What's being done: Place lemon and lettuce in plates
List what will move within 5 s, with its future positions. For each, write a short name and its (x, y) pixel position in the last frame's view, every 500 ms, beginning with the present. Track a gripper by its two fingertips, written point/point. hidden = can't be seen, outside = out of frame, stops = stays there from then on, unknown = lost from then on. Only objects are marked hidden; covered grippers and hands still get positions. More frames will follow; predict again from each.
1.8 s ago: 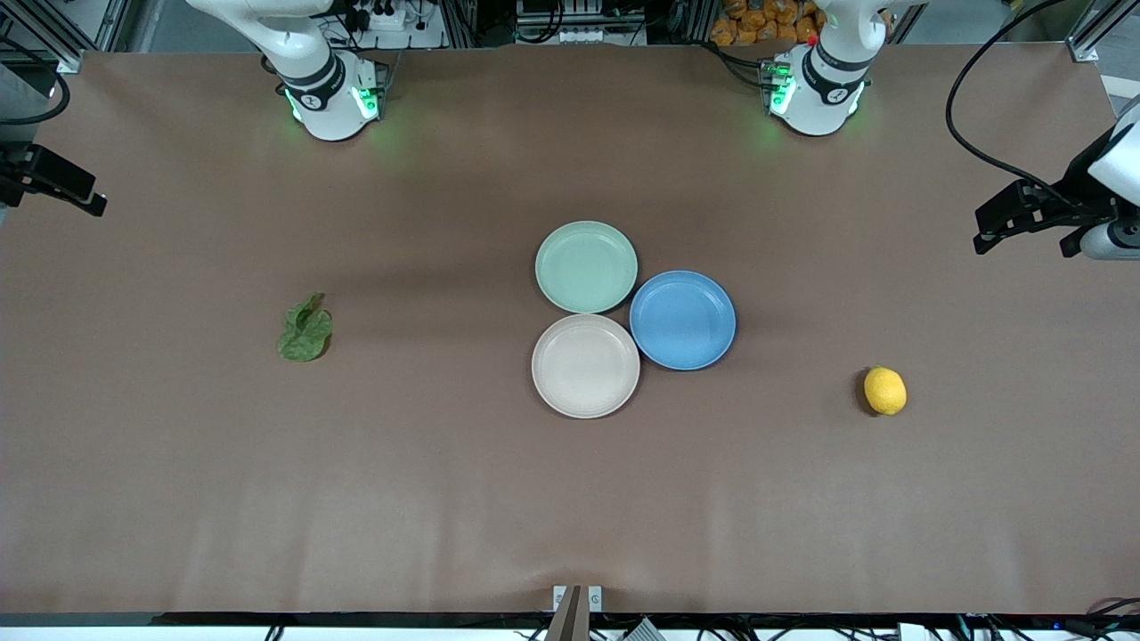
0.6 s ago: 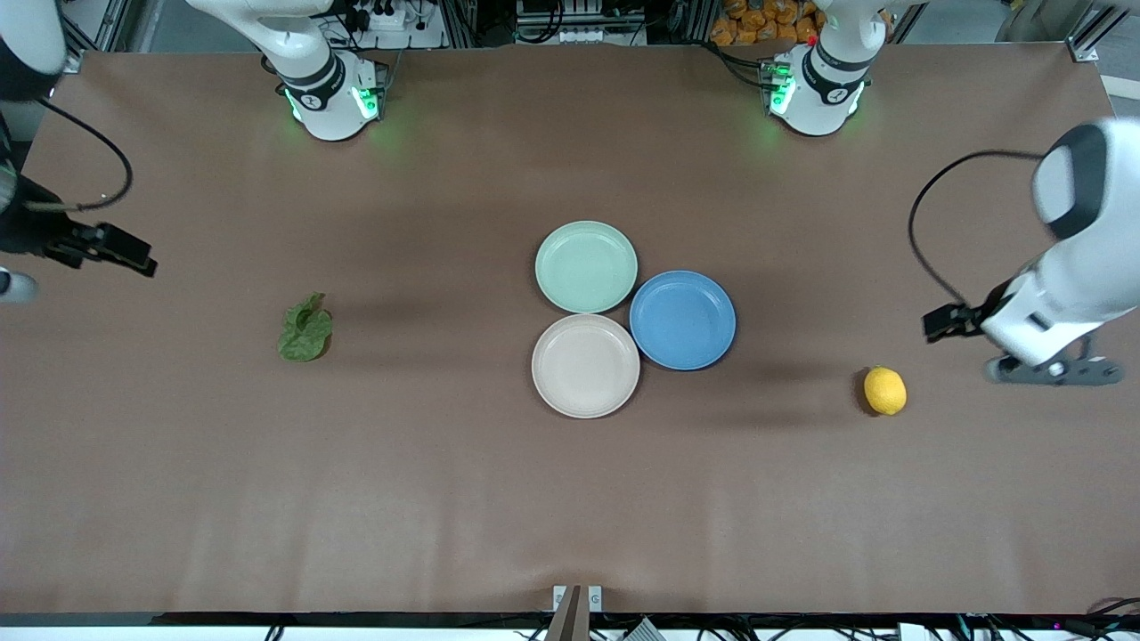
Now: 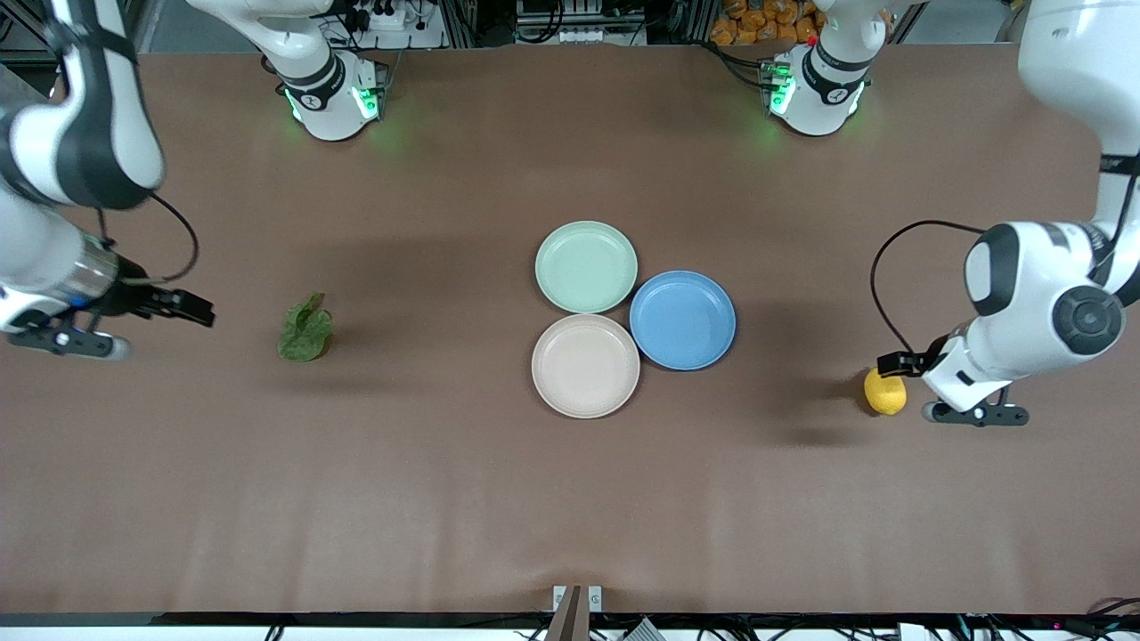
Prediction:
yellow lemon: (885, 390) (885, 390) (885, 392) (885, 393) (884, 394) (882, 395) (873, 411) (831, 422) (742, 408) (651, 390) (604, 381)
green lettuce leaf: (306, 329) (306, 329) (306, 329) (306, 329) (303, 328) (300, 326) (296, 324) (292, 319) (319, 313) (386, 301) (459, 285)
robot's left gripper: (885, 374)/(939, 375) (868, 380)/(919, 382) (859, 382)/(908, 385) (857, 385)/(906, 390) (856, 386)/(906, 391) (862, 388)/(897, 392) (863, 406)/(899, 411) (809, 415)/(845, 424) (726, 401)/(761, 410) (621, 375)/(656, 378) (576, 373)/(607, 370)
robot's right gripper: (153, 313)/(209, 320) (205, 326)/(254, 332) (239, 333)/(285, 339) (267, 339)/(311, 345) (281, 339)/(322, 345) (288, 341)/(305, 345) (298, 339)/(299, 339) (286, 332)/(287, 332) (319, 328)/(320, 328) (384, 317)/(385, 317) (461, 294)/(462, 295)

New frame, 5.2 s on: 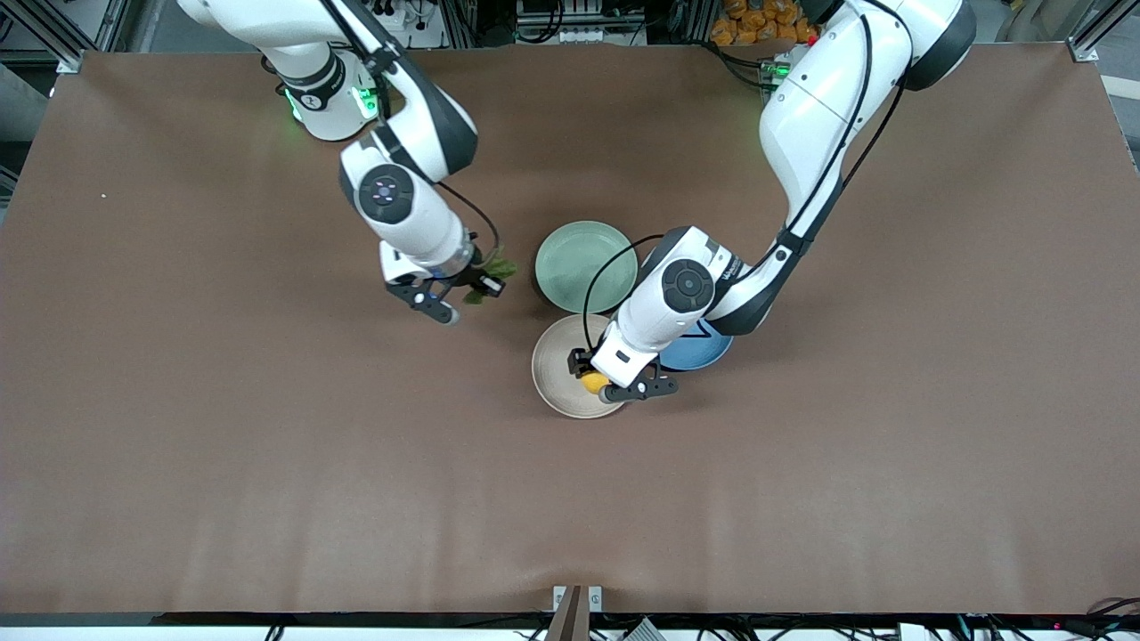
green lettuce leaf: (486, 280) (518, 274) (550, 268) (579, 265) (590, 276) (600, 280) stops
robot's left gripper: (577, 374)/(608, 371) (578, 375)/(610, 371) (583, 384)/(627, 376) (634, 407)/(681, 393) (748, 413)/(801, 402) (851, 370)/(913, 365) (890, 322)/(958, 316) (923, 294)/(994, 285) (927, 277)/(998, 268) (926, 259)/(999, 251) (931, 256)/(1005, 249)
robot's right gripper: (486, 289)/(487, 290) (531, 287)/(532, 288) (557, 271)/(557, 271) (567, 268)/(576, 274) (554, 260)/(589, 282) (526, 266)/(564, 292) (449, 291)/(489, 321) (362, 316)/(406, 341) (284, 327)/(333, 346) (198, 329)/(253, 338) (149, 306)/(207, 314)

